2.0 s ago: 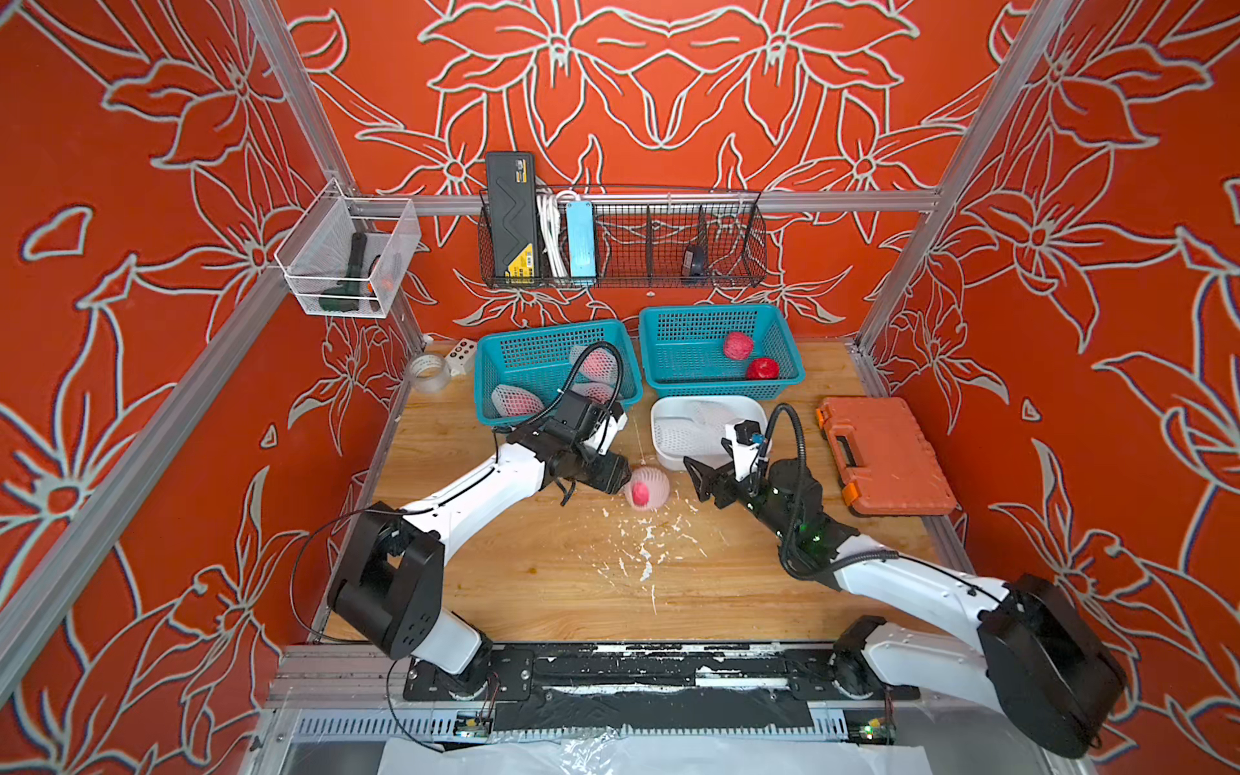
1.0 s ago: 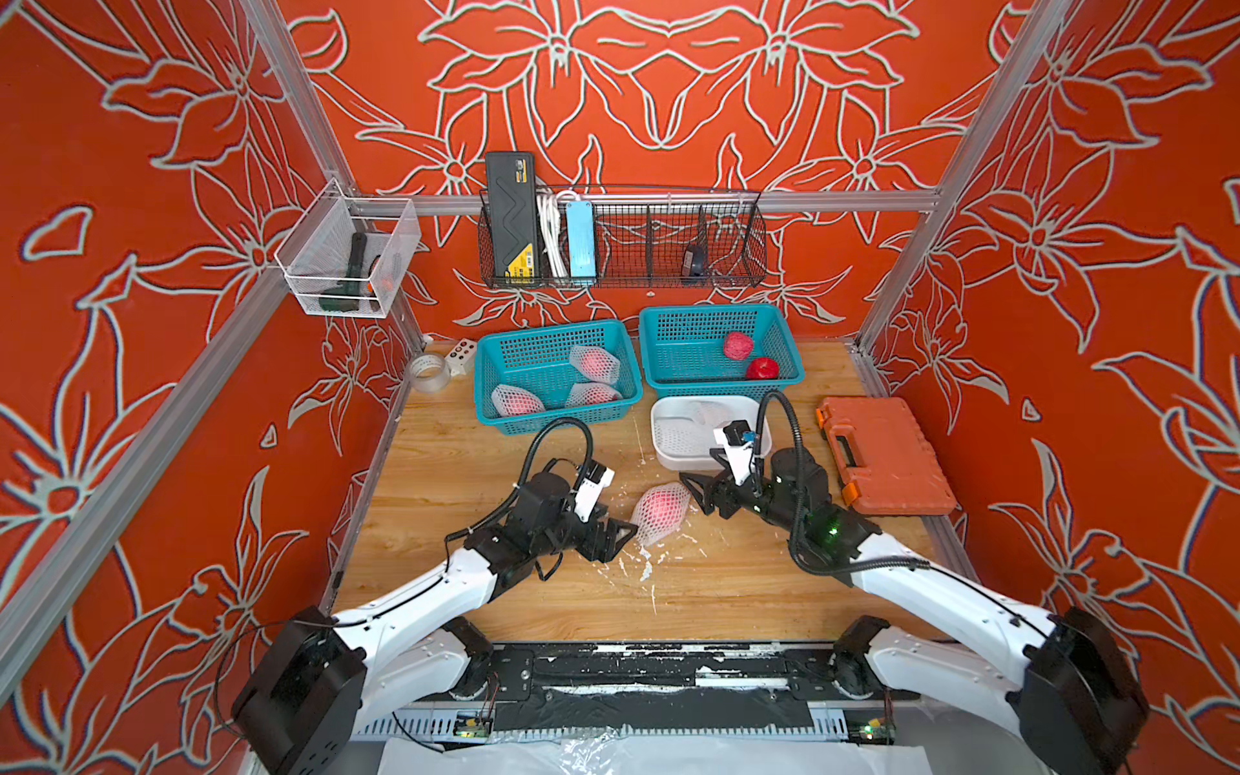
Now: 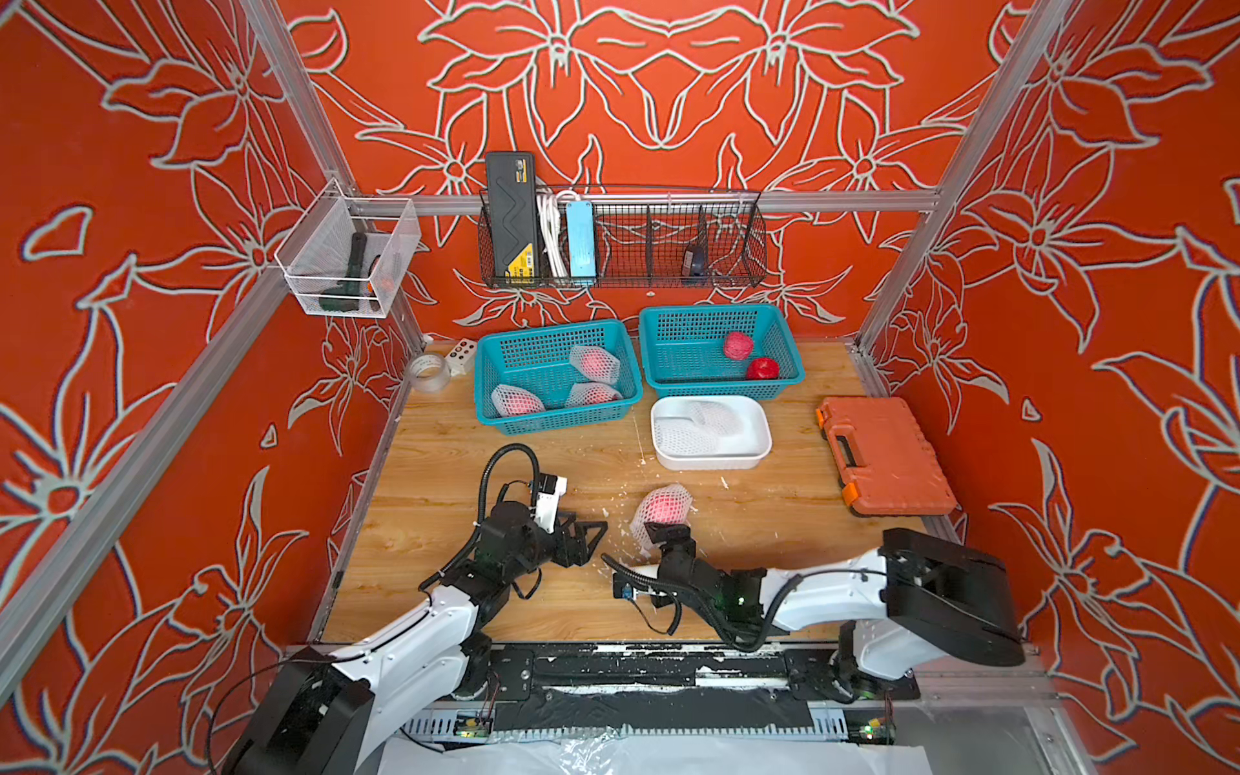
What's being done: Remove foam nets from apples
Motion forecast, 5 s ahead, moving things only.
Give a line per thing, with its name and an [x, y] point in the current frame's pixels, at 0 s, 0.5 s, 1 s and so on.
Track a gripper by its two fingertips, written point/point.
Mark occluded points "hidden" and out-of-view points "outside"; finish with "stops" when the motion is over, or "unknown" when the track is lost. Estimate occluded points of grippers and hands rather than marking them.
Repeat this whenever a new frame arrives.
white foam net: [661, 513] [665, 510] [665, 508] [666, 508] [668, 508] [658, 506] [650, 504] [646, 498] [642, 493] [671, 448] [709, 393]
left gripper: [608, 523]/[591, 550] [608, 525]/[593, 550] [607, 524]/[592, 550] [606, 522]/[590, 549] [605, 518]/[589, 547] [608, 514]/[591, 543] [610, 512]/[593, 541] [610, 513]/[593, 541] [610, 513]/[593, 541] [608, 501]/[592, 531] [604, 486]/[591, 519]
right gripper: [647, 523]/[680, 527] [635, 508]/[668, 517] [639, 509]/[676, 517] [649, 510]/[682, 523] [669, 511]/[686, 538] [655, 494]/[676, 524] [643, 481]/[668, 513] [638, 476]/[662, 508] [633, 472]/[656, 503] [665, 426]/[682, 460] [707, 370]/[715, 409]

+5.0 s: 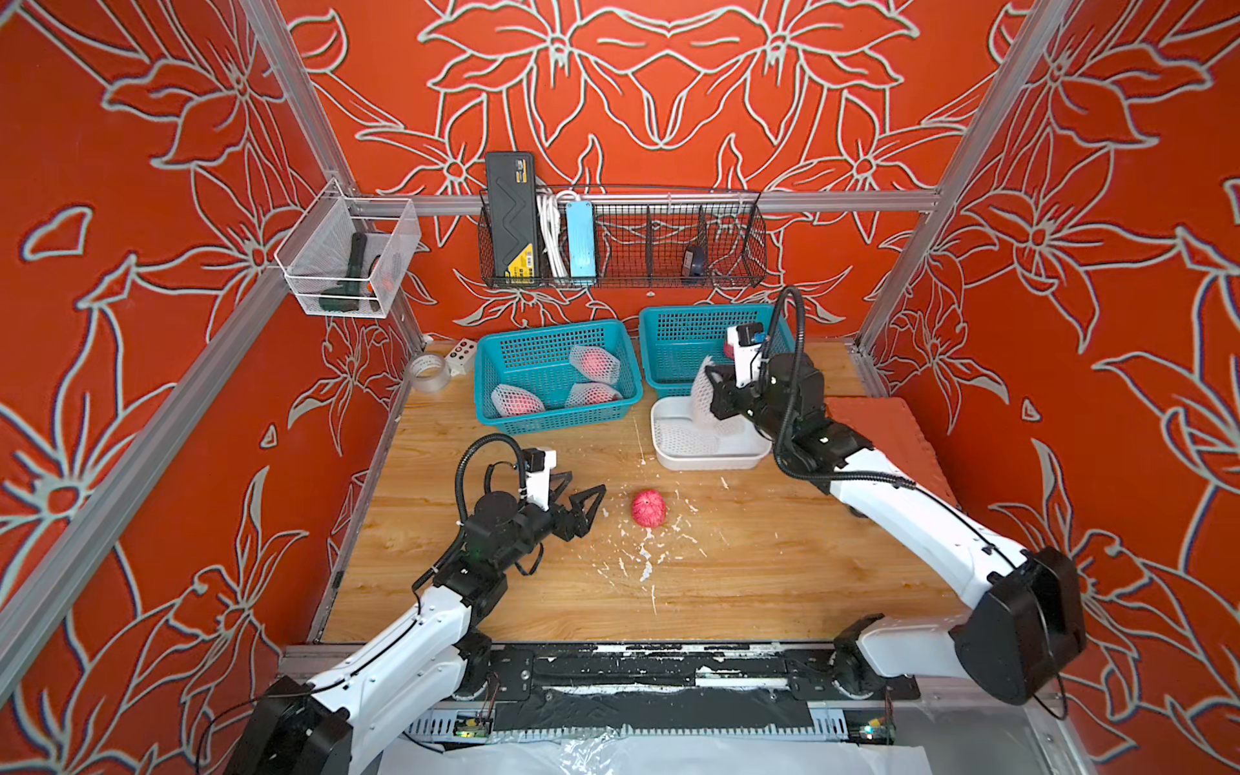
white foam net: [709, 393] hidden hidden [690, 420] stops
left gripper: [604, 486]/[591, 519] [612, 498]/[597, 527] [622, 506]/[606, 533] stops
right gripper: [707, 370]/[715, 409] [719, 393]/[727, 422] [696, 407]/[705, 432] [680, 418]/[688, 444] [674, 389]/[692, 417] [695, 387]/[711, 411] [695, 394]/[710, 416] [686, 407]/[699, 426] [686, 421]/[696, 441] [686, 424]/[696, 444] [691, 407]/[706, 430]

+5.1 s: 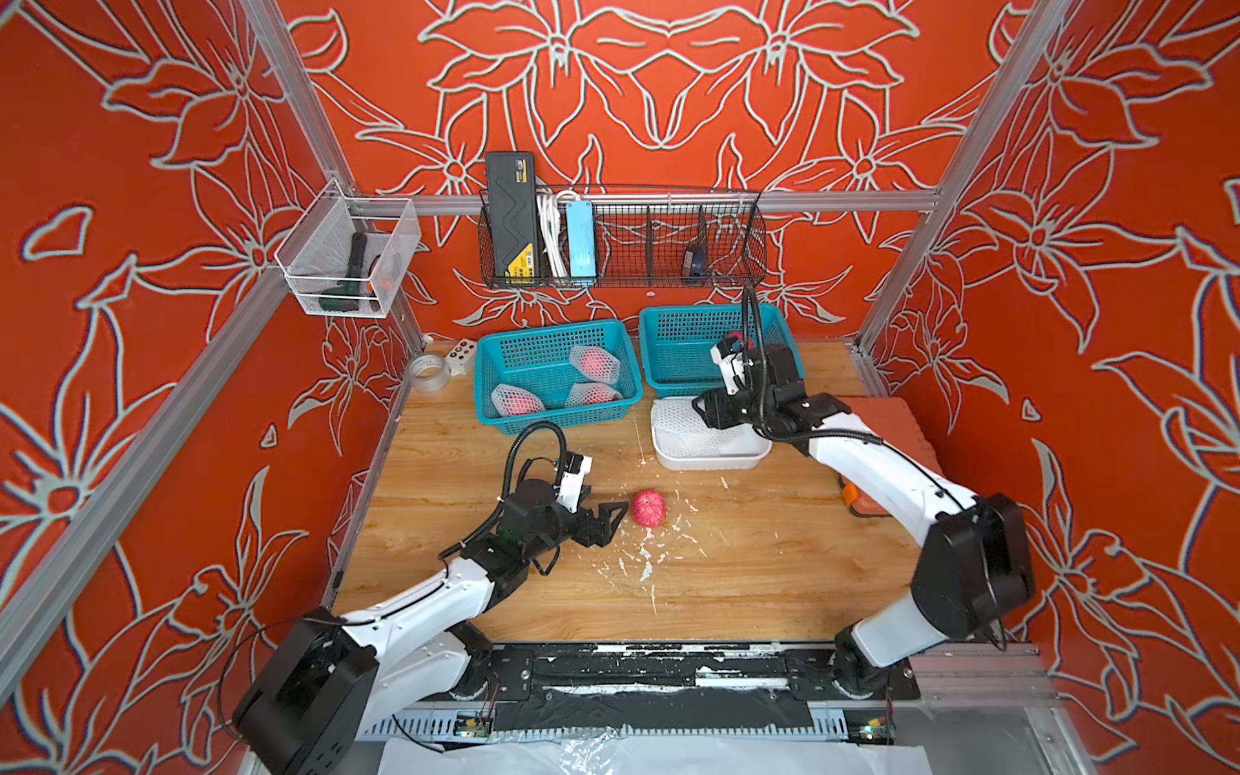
red apple: [647, 508] [646, 509] [645, 499] [663, 417] [711, 369] [738, 358] hidden [732, 364] stops
left gripper: [630, 502]/[612, 531] [621, 521]/[603, 550] [620, 515]/[603, 544] [639, 454]/[625, 486] [665, 417]/[650, 447] [668, 404]/[654, 431] [641, 387]/[631, 413] [601, 360]/[594, 385] [605, 348]/[598, 370] stops
right gripper: [692, 403]/[709, 426] [646, 502]/[665, 523] [632, 494]/[650, 516] [655, 414]/[673, 439] [704, 363]/[713, 389] [725, 351]/[729, 373] [722, 343]/[726, 366] [724, 325]/[730, 350] [734, 334]/[743, 367] [716, 408]/[730, 449] [706, 452]/[724, 496]

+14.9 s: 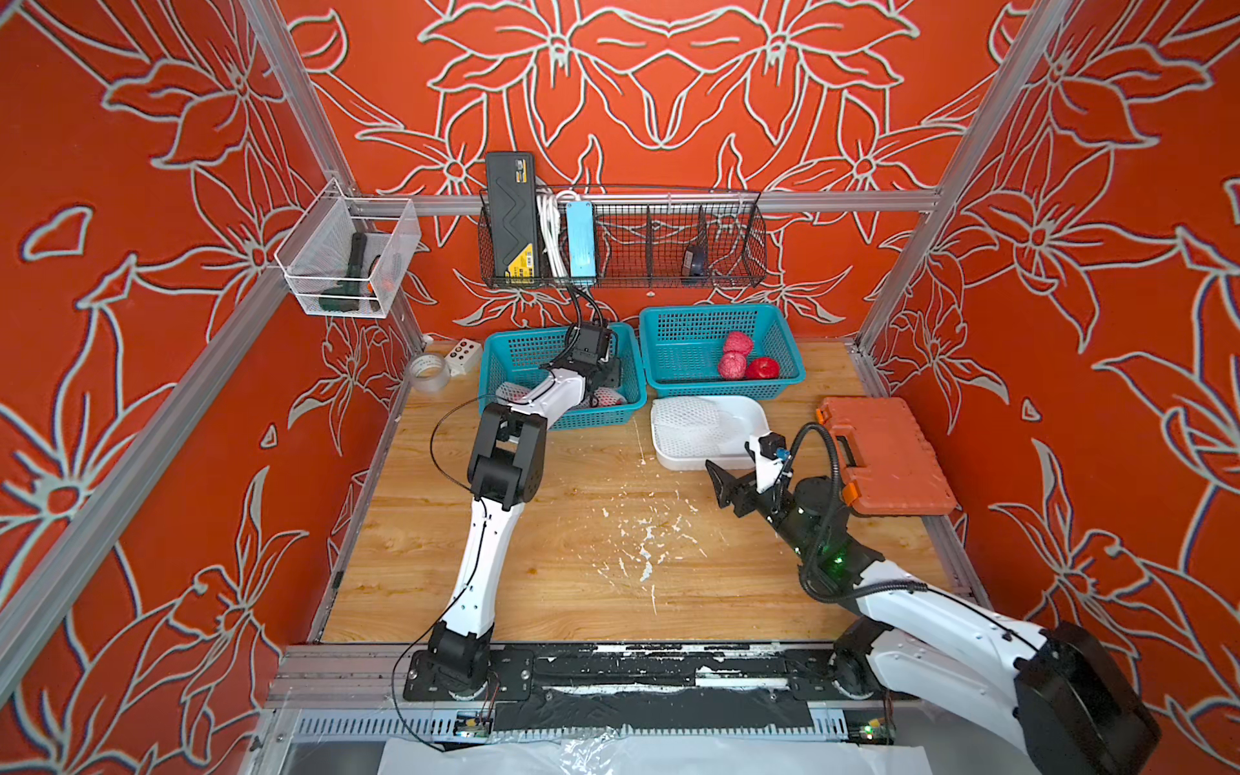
apple in foam net: hidden hidden hidden [614, 409] [620, 505] [637, 534] [641, 535] [641, 535] [641, 535] [640, 532] [634, 523]
left gripper: [618, 362]/[606, 382] [616, 354]/[605, 377] [613, 356]/[603, 382] [625, 407]/[612, 437] [635, 512]/[612, 542] [653, 548]/[624, 576] [645, 542]/[619, 576] [596, 488]/[584, 529] [591, 494]/[581, 531] stops
right gripper: [705, 459]/[721, 506] [705, 459]/[721, 506] [706, 459]/[721, 505] [707, 459]/[721, 504] [704, 461]/[719, 504] [689, 466]/[710, 507] [674, 464]/[700, 499] [645, 480]/[676, 504] [621, 517]/[642, 533] [617, 513]/[637, 524] [614, 502]/[637, 517]

